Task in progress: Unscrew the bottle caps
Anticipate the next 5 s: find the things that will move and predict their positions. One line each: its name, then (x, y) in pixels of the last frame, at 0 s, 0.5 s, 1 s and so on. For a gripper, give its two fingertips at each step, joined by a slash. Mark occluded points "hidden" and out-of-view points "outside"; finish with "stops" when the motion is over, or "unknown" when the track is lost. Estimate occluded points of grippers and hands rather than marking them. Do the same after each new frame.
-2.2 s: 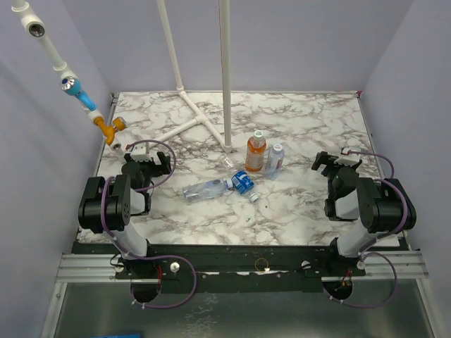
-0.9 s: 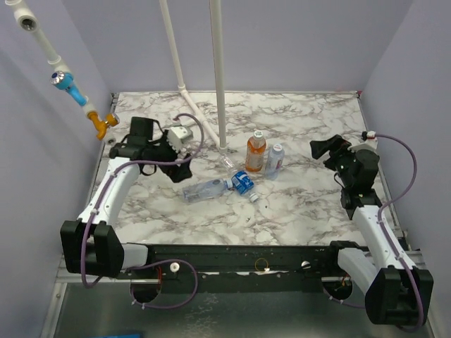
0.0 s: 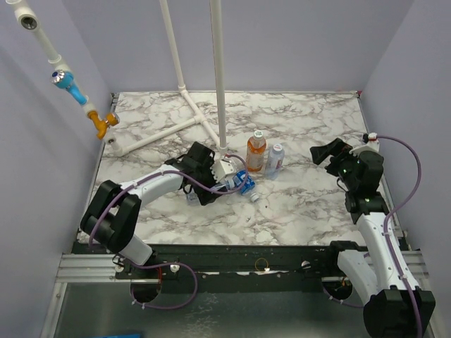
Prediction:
clear plastic bottle: (209, 192) (208, 186) (210, 167) (215, 144) (215, 141) (217, 146) (219, 151) (220, 146) (219, 140) (217, 137) (224, 151)
white bottle cap: (230, 184) (229, 179) (229, 156) (232, 130) hidden hidden (231, 132) hidden hidden hidden (232, 125)
robot's left gripper: (206, 180)/(214, 201) (208, 186)/(211, 194) (212, 162)/(217, 170) (215, 142)/(221, 150) (216, 137)/(223, 146) (216, 145)/(231, 171) (226, 157)/(233, 175) (227, 158)/(233, 169) (220, 140)/(229, 150) (221, 139)/(229, 149) (237, 157)/(240, 169)
robot's right gripper: (312, 147)/(330, 157) (305, 143)/(324, 151) (264, 127)/(285, 128) (224, 121)/(241, 114) (221, 118)/(226, 116) (221, 129)/(225, 123) (221, 138)/(224, 131) (220, 132)/(231, 118) (216, 110)/(229, 104) (218, 111)/(224, 108) (221, 132)/(222, 123)

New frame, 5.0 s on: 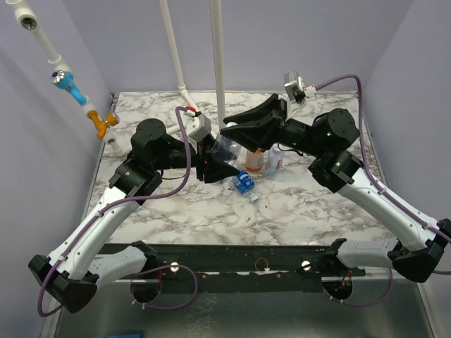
clear plastic bottle: (224, 151) (224, 150) (221, 142) (219, 137) (222, 150) (223, 158) (219, 137) (217, 135) (217, 135) (221, 150) (223, 158)
white bottle cap: (232, 125) (232, 124) hidden hidden hidden (231, 141) hidden hidden hidden (231, 140) (231, 134)
robot's left gripper: (237, 157)/(240, 169) (238, 164)/(239, 176) (222, 139)/(231, 150) (220, 137)/(228, 147) (235, 161)/(238, 173) (238, 173)/(238, 185) (223, 141)/(231, 151) (218, 139)/(227, 149) (218, 139)/(227, 149) (229, 152)/(235, 164) (237, 173)/(236, 186)
robot's right gripper: (221, 131)/(222, 123) (221, 139)/(224, 117) (219, 108)/(236, 100) (218, 110)/(224, 107) (217, 133)/(219, 125) (221, 148)/(223, 129) (215, 112)/(233, 100) (216, 111)/(226, 106) (214, 113)/(221, 110) (217, 130)/(219, 123) (222, 159)/(218, 134)

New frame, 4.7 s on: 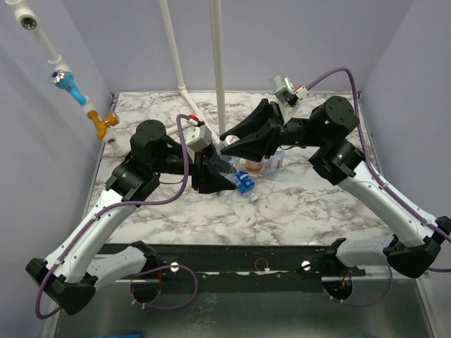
clear plastic bottle: (223, 163) (223, 153) (220, 142) (219, 135) (223, 147) (224, 155) (221, 159) (219, 160) (219, 160) stops
white bottle cap: (231, 140) (230, 127) hidden hidden hidden (230, 131) hidden hidden hidden hidden (297, 189)
robot's left gripper: (237, 171)/(237, 184) (234, 159)/(237, 171) (225, 144)/(232, 155) (222, 141)/(231, 150) (228, 144)/(235, 155) (236, 172)/(236, 185) (230, 169)/(233, 182) stops
robot's right gripper: (222, 151)/(220, 140) (217, 134)/(227, 110) (215, 114)/(231, 102) (215, 112)/(222, 108) (217, 116)/(222, 110) (226, 148)/(224, 137) (262, 106)/(269, 102) (306, 156)/(312, 159) (299, 174)/(306, 177) (299, 181)/(308, 187) (300, 152)/(316, 161)

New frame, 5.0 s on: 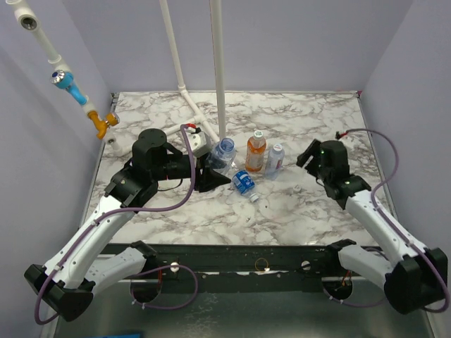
clear plastic bottle: (221, 157) (221, 155) (221, 152) (222, 153) (215, 158) (200, 153) (197, 152) (196, 153) (195, 152) stops
robot's left gripper: (228, 167)/(231, 179) (228, 164)/(232, 176) (227, 161)/(233, 173) (221, 154)/(234, 176) (187, 141)/(210, 162) (165, 125)/(194, 140) (167, 129)/(196, 143) stops
robot's right gripper: (299, 156)/(316, 166) (262, 115)/(275, 107) (219, 141)/(226, 126) (216, 135)/(220, 130) (207, 136)/(213, 131) (188, 140)/(193, 135) (185, 143)/(191, 139) (179, 148)/(194, 135) (178, 149)/(195, 134) (176, 146)/(194, 130) (174, 141)/(193, 125)

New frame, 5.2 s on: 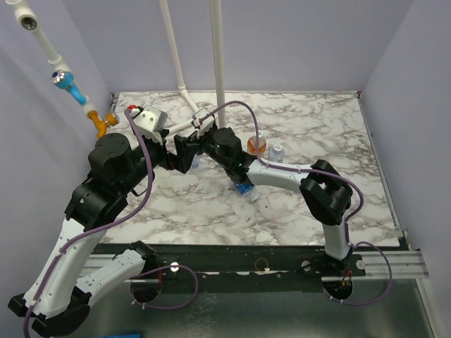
blue-label plastic bottle: (239, 177) (239, 177) (239, 177) (239, 177) (230, 170) (215, 160) (192, 153) (189, 156) (190, 161) (191, 160) (193, 154)
robot's left gripper: (170, 130)/(198, 144) (171, 132)/(199, 146) (175, 134)/(201, 148) (181, 137)/(206, 154) (184, 140)/(208, 159) (186, 139)/(205, 167) (188, 147)/(194, 176) (194, 152)/(192, 180) (198, 148)/(194, 175) (199, 151)/(196, 169) (198, 139)/(202, 159)
robot's right gripper: (175, 142)/(194, 126) (190, 158)/(209, 140) (225, 191)/(246, 178) (238, 203)/(260, 196) (242, 200)/(252, 197) (227, 188)/(233, 184) (213, 179)/(218, 172) (218, 181)/(222, 173) (219, 182)/(222, 174) (216, 183)/(223, 166) (222, 140)/(245, 115)

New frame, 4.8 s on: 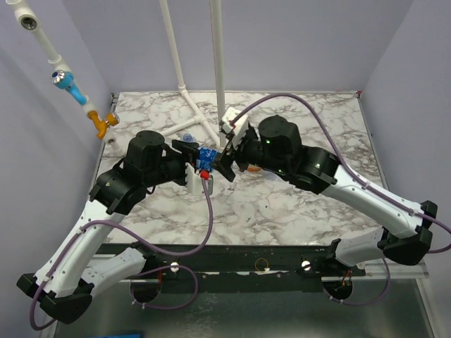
blue-label plastic bottle: (192, 158) (195, 148) (197, 138) (199, 145) (200, 151) (200, 144) (199, 143) (199, 141) (199, 142) (199, 145) (198, 149)
robot's left gripper: (199, 146)/(198, 165) (199, 126)/(209, 145) (200, 125)/(212, 142) (203, 134)/(220, 163) (211, 147)/(219, 161) (208, 139)/(217, 153) (205, 137)/(215, 150) (205, 136)/(216, 148) (212, 141)/(221, 153) (219, 158)/(225, 171) (206, 146)/(215, 159)
robot's right gripper: (210, 164)/(225, 138) (223, 122)/(248, 105) (214, 114)/(226, 108) (204, 128)/(210, 120) (202, 134)/(211, 118) (200, 111)/(213, 99) (197, 111)/(208, 100) (198, 113)/(205, 106) (202, 115)/(207, 108) (207, 139)/(213, 117) (216, 124)/(237, 110)

